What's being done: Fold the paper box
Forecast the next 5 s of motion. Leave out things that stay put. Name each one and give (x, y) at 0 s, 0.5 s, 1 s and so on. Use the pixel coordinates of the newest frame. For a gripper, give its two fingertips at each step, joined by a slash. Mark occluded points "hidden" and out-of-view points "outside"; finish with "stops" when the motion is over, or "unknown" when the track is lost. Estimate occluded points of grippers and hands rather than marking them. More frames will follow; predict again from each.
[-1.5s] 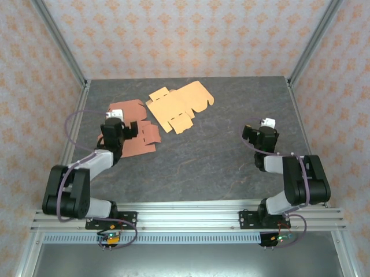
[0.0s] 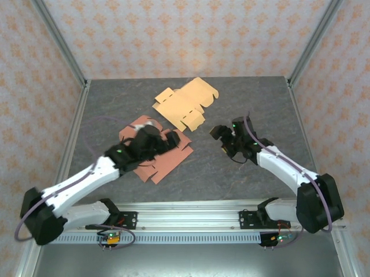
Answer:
pink paper box: (157, 148) (157, 148) (156, 148) (155, 147) (169, 135) (184, 112) (193, 114) (202, 133) (208, 145) stops
robot's left gripper: (159, 147)/(176, 138) (127, 151)/(146, 142) (133, 157)/(152, 149) (136, 158)/(154, 150) (126, 134)/(145, 125) (130, 137)/(149, 127) (112, 142)/(131, 130) (120, 143)/(138, 133) (135, 143)/(153, 135) (163, 146)/(177, 144) (180, 142)/(180, 142)
robot's right gripper: (212, 134)/(222, 146) (190, 140)/(195, 150) (185, 135)/(188, 143) (184, 137)/(185, 139) (186, 123)/(186, 123) (213, 88)/(213, 88) (184, 146)/(184, 146) (210, 140)/(221, 130) (237, 130)/(251, 136) (234, 137)/(245, 141) (230, 130)/(239, 134)

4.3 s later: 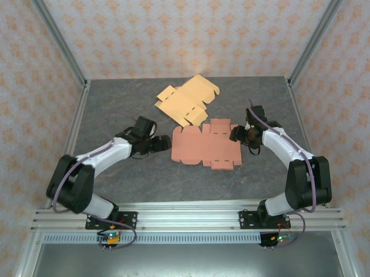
pink paper box: (208, 145) (208, 145) (208, 144) (198, 133) (197, 124) (198, 117) (198, 115) (197, 113) (194, 125) (197, 139) (204, 150)
robot's left gripper: (152, 148)/(168, 144) (171, 144)/(178, 143) (173, 145)/(173, 145) (169, 138)/(169, 138) (173, 121)/(173, 121) (174, 108)/(174, 108) (176, 106)/(176, 106) (173, 100)/(173, 100) (158, 120)/(167, 116) (142, 123)/(159, 121) (163, 140)/(177, 143)
robot's right gripper: (234, 138)/(246, 142) (231, 132)/(241, 136) (230, 130)/(240, 138) (230, 127)/(242, 132) (223, 130)/(236, 133) (218, 120)/(227, 125) (216, 114)/(222, 119) (218, 117)/(220, 119) (216, 119)/(217, 119) (213, 126)/(213, 126) (212, 132)/(212, 132)

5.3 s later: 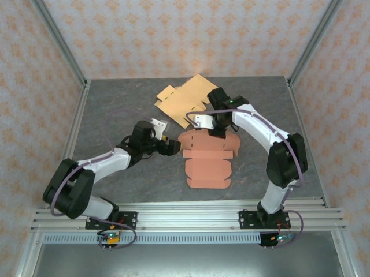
pink paper box: (209, 156) (209, 153) (209, 149) (208, 146) (207, 146) (209, 148) (210, 146) (211, 139) (213, 140) (214, 142) (215, 142)
robot's left gripper: (168, 139)/(181, 144) (180, 139)/(180, 139) (179, 140)/(179, 140) (178, 138)/(178, 138) (176, 138)/(176, 138) (170, 137)/(177, 139) (159, 135)/(168, 135) (182, 139)/(189, 142) (181, 140)/(188, 143) (184, 141)/(191, 145) (190, 145)/(198, 151)
robot's right gripper: (211, 132)/(211, 132) (209, 132)/(209, 129) (204, 105)/(221, 94) (208, 115)/(213, 132) (203, 112)/(206, 127) (200, 124)/(200, 124) (200, 125)/(200, 125) (197, 120)/(197, 120) (198, 125)/(198, 125) (201, 127)/(201, 127) (202, 127)/(202, 127)

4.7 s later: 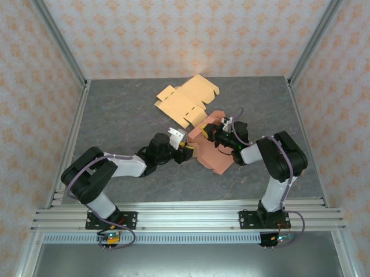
pink paper box: (214, 143) (216, 142) (219, 144) (223, 146) (223, 149) (225, 147) (225, 148) (224, 149) (223, 152) (217, 159) (217, 157)
robot's left gripper: (187, 144)/(194, 149) (189, 142)/(197, 148) (193, 140)/(200, 145) (197, 140)/(206, 144) (198, 140)/(207, 144) (202, 139)/(212, 143) (202, 137)/(212, 141) (203, 139)/(209, 141) (203, 138)/(206, 139) stops
robot's right gripper: (201, 127)/(201, 127) (203, 126)/(203, 126) (207, 128)/(207, 128) (213, 129)/(213, 129) (214, 130)/(214, 130) (216, 130)/(216, 130) (218, 131)/(218, 131) (218, 131)/(218, 131) (216, 132)/(216, 136) (225, 126)/(226, 136) (224, 123)/(234, 129)

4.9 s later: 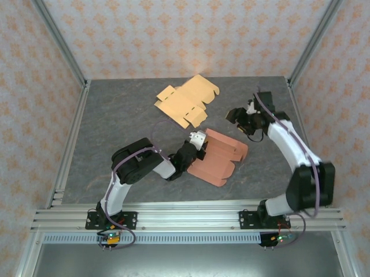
pink paper box: (217, 157) (217, 158) (217, 158) (216, 159) (208, 156) (196, 150) (191, 147) (190, 146) (189, 143) (193, 140) (193, 141)
robot's left gripper: (203, 138)/(205, 139) (204, 138)/(206, 139) (201, 138)/(208, 142) (207, 136)/(208, 136) (200, 135)/(200, 135) (176, 125)/(177, 125) (181, 130)/(182, 130) (181, 129)/(182, 129) stops
robot's right gripper: (228, 119)/(237, 126) (213, 134)/(223, 137) (210, 134)/(219, 136) (210, 136)/(217, 138) (215, 125)/(227, 127) (232, 138)/(244, 136) (216, 138)/(223, 133) (208, 141)/(213, 137) (200, 136)/(207, 130) (206, 128)/(210, 125) (204, 135)/(211, 126)

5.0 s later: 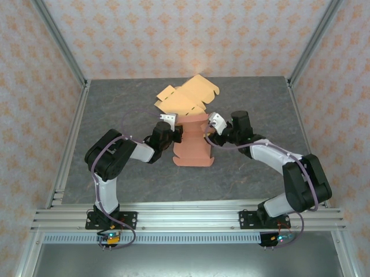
pink paper box: (193, 141) (196, 142) (198, 144) (198, 148) (197, 147) (196, 143) (196, 143) (196, 143) (197, 143) (197, 140) (198, 138)
robot's left gripper: (181, 126)/(182, 126) (184, 128)/(184, 128) (188, 130)/(188, 130) (189, 132)/(190, 132) (190, 132)/(190, 132) (186, 129)/(187, 129) (184, 128)/(185, 128) (183, 131)/(183, 131) (183, 131)/(183, 131) (180, 130)/(181, 130) (180, 129)/(180, 129)
robot's right gripper: (204, 135)/(211, 126) (210, 133)/(217, 124) (216, 136)/(221, 125) (216, 136)/(223, 125) (211, 136)/(217, 127) (208, 122)/(214, 119) (206, 120)/(211, 118) (199, 126)/(211, 117) (207, 134)/(217, 124) (206, 126)/(210, 122) (206, 118)/(208, 116)

